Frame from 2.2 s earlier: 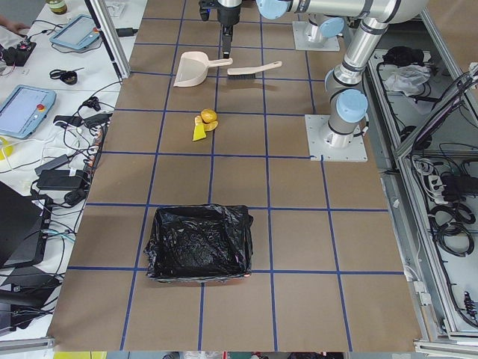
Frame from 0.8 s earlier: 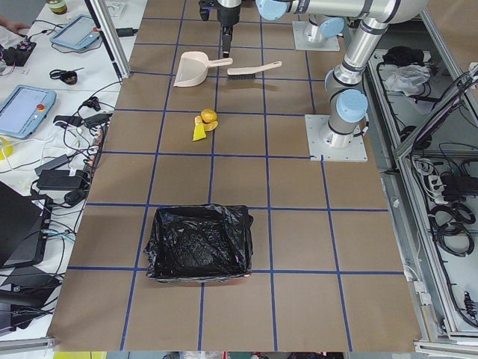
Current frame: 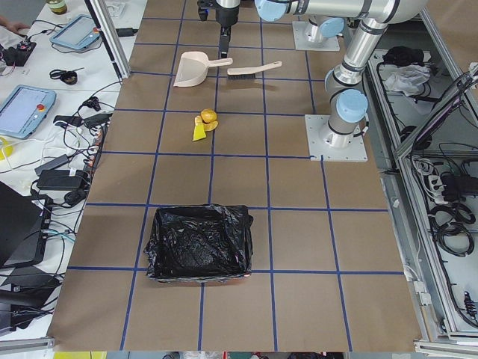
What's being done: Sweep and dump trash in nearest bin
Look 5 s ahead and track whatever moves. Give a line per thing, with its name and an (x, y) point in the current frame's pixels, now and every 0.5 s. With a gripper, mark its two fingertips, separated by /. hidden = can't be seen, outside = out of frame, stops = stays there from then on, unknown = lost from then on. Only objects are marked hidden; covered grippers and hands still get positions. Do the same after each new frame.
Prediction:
beige dustpan: (196, 68) (196, 68) (196, 68) (196, 68) (196, 68) (196, 68) (196, 68) (196, 68) (196, 67) (195, 64) (181, 60)
robot's left gripper: (224, 58)/(225, 42) (219, 61)/(221, 45) (204, 65)/(206, 49) (193, 54)/(196, 39) (192, 53)/(194, 39) (197, 57)/(199, 43) (207, 63)/(210, 51) (216, 68)/(219, 56) (222, 70)/(225, 60) (224, 66)/(225, 62) (211, 64)/(213, 59)
robot's right gripper: outside outside outside outside (250, 12)/outside (268, 28)/(266, 17) (269, 45)/(266, 35) (271, 59)/(268, 48) (272, 68)/(268, 56) (274, 71)/(271, 60) (275, 73)/(273, 63)

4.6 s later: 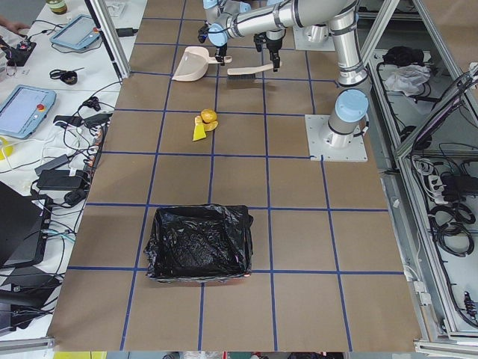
beige dustpan: (195, 64) (178, 60) (165, 77) (164, 100) (174, 124) (184, 148) (191, 154) (192, 155) stops
beige hand brush with dark bristles: (251, 71) (251, 71) (251, 71) (251, 69) (250, 64) (249, 60) (246, 66) (243, 76) (240, 85) (236, 91) (233, 97)
robot's left gripper: (223, 66)/(225, 62) (207, 65)/(209, 60) (192, 81)/(195, 76) (192, 112)/(197, 107) (195, 148)/(202, 144) (188, 172)/(197, 170) (180, 180)/(189, 180) (181, 183)/(189, 184) (182, 185)/(189, 186) stops
robot's right gripper: (274, 72)/(271, 60) (276, 73)/(273, 63) (276, 73)/(273, 64) (275, 70)/(274, 67) (274, 68)/(274, 64) (272, 68)/(274, 65) (266, 79)/(269, 76) (258, 94)/(262, 91) (254, 105)/(258, 102) (249, 111)/(253, 108) (248, 114)/(253, 111)

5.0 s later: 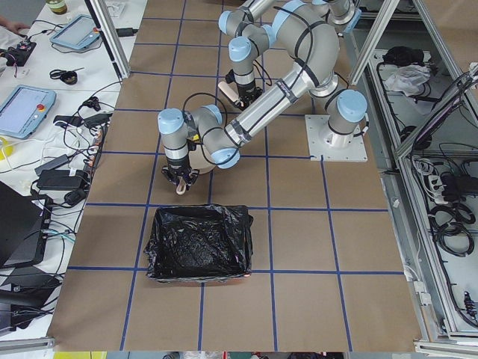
beige hand brush with dark bristles: (233, 97) (231, 99) (229, 103) (226, 107) (222, 115) (218, 122) (214, 124) (211, 122) (209, 116) (209, 99) (230, 79)
yellow sponge piece: (199, 132) (199, 132) (199, 132) (199, 135) (200, 144) (201, 154) (199, 161) (198, 161) (197, 162) (197, 161) (199, 153)
robot's left gripper: (180, 188)/(188, 189) (181, 190)/(189, 190) (180, 190)/(188, 190) (180, 189)/(188, 189) (180, 188)/(188, 189) (180, 188)/(188, 189) (180, 188)/(188, 189) (180, 188)/(188, 189) (180, 188)/(188, 189) (180, 187)/(188, 188) (182, 177)/(190, 178)
robot's right gripper: (248, 114)/(253, 111) (248, 115)/(253, 112) (246, 119)/(250, 116) (244, 125)/(248, 122) (244, 129)/(247, 125) (244, 132)/(245, 128) (243, 139)/(243, 135) (242, 137)/(241, 134) (240, 126)/(240, 123) (233, 99)/(234, 96) (252, 73)/(252, 70)

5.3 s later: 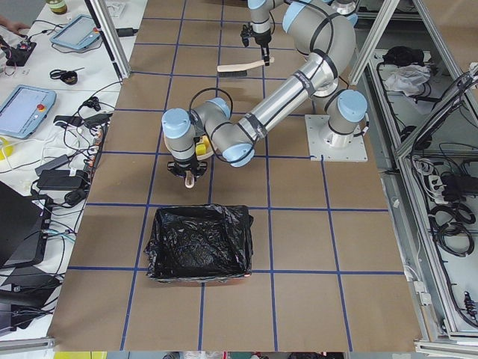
beige dustpan: (190, 147) (192, 168) (194, 189) (198, 220) (203, 255) (199, 258) (195, 256) (192, 255) (185, 243) (168, 194) (152, 145)
beige hand brush with dark bristles: (242, 68) (246, 68) (251, 69) stops
orange-yellow bread roll: hidden hidden (191, 178) (195, 204) (199, 238) (195, 235) (193, 230) hidden hidden hidden (199, 222)
curved croissant piece: (200, 142) (200, 165) (199, 188) (204, 219) (210, 252) (206, 248) (205, 241) (210, 239) stops
yellow sponge piece: (199, 149) (205, 173) (211, 197) (217, 227) (223, 260) hidden hidden hidden hidden hidden (202, 256)
robot's left gripper: (187, 179)/(195, 179) (199, 197)/(209, 194) (220, 233)/(229, 228) (237, 271)/(246, 264) (241, 299)/(251, 292) (223, 289)/(234, 282) (215, 290)/(227, 285) (210, 291)/(222, 287) (195, 275)/(208, 272) (172, 212)/(185, 211) (172, 155)/(182, 153)
robot's right gripper: (266, 66)/(266, 63) (275, 66)/(275, 62) (276, 68)/(276, 64) (275, 69)/(275, 66) (275, 71)/(275, 67) (272, 74)/(272, 66) (264, 62)/(263, 52) (266, 34)/(266, 23) (254, 15)/(253, 4) outside outside

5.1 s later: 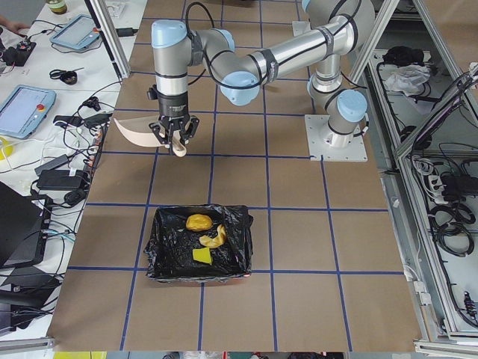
beige dustpan: (147, 132) (156, 95) (166, 60) (181, 58) (190, 59) (195, 63) (195, 65) (194, 67) stops
robot's left gripper: (171, 141)/(181, 138) (182, 98)/(187, 94) (201, 73)/(204, 68) (218, 64)/(220, 60) (225, 64)/(227, 60) (227, 66)/(229, 61) (224, 68)/(226, 64) (224, 70)/(225, 65) (224, 70)/(225, 66) (225, 69)/(226, 65) (224, 68)/(225, 56)

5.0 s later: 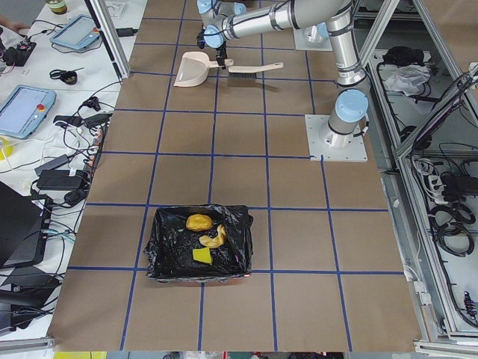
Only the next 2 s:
robot's left gripper: (224, 68)/(225, 57) (211, 65)/(212, 51) (199, 66)/(201, 52) (211, 60)/(212, 45) (223, 58)/(223, 43)

